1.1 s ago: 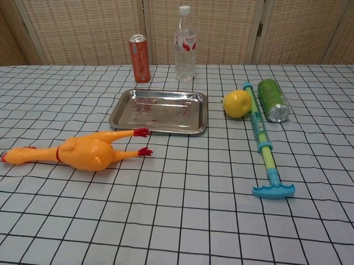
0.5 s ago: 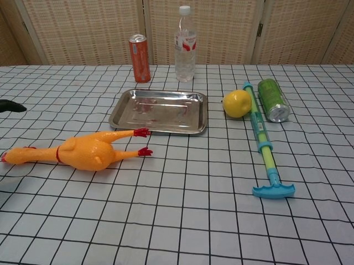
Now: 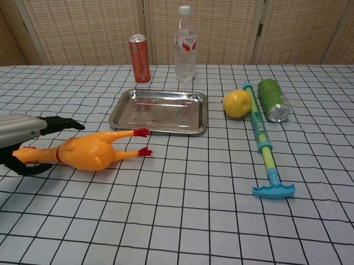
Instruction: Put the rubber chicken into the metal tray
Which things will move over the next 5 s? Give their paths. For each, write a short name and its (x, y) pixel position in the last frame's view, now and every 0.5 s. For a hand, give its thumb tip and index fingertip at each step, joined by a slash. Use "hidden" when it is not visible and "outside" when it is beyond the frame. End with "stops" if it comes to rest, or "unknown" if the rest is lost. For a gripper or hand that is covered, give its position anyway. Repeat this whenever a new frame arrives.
orange rubber chicken: (80, 152) (81, 151) (87, 146) (107, 146) (129, 155) (142, 151) (153, 153) (152, 151) (151, 148) (151, 145) (153, 142)
left robot hand: (52, 165)/(85, 128) (62, 161)/(89, 136) (69, 156)/(88, 132) (85, 157)/(104, 129) (105, 165)/(126, 138) (117, 161)/(140, 134) (125, 160)/(148, 134) (124, 158)/(148, 131) (122, 153)/(144, 128) (123, 150)/(143, 125) (127, 148)/(146, 123)
right robot hand: outside outside outside (334, 162)/(303, 90) (249, 173)/(207, 98) (196, 178)/(167, 118) (180, 166)/(166, 131) (187, 161)/(172, 128) (192, 161)/(169, 119) (206, 178)/(166, 107) (202, 170)/(171, 101)

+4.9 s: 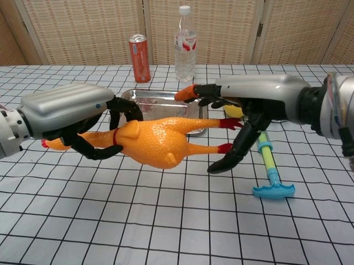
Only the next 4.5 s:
orange rubber chicken: (149, 141) (169, 145) (168, 134) (165, 129) (158, 127) (145, 118) (148, 81) (159, 96) (163, 114) (163, 114)
left robot hand: (123, 147)/(142, 123) (143, 151)/(163, 125) (139, 142)/(158, 115) (134, 138)/(151, 112) (122, 129)/(132, 117) (115, 119)/(123, 109) (126, 85)/(131, 76) (138, 98)/(150, 81) (136, 96)/(153, 61) (99, 91)/(122, 44)
right robot hand: (208, 170)/(175, 98) (178, 171)/(157, 112) (176, 153)/(167, 113) (183, 146)/(171, 101) (218, 133)/(191, 69) (263, 100)/(232, 32) (300, 104)/(269, 45) (310, 107)/(279, 51) (331, 109)/(301, 49) (353, 108)/(347, 46)

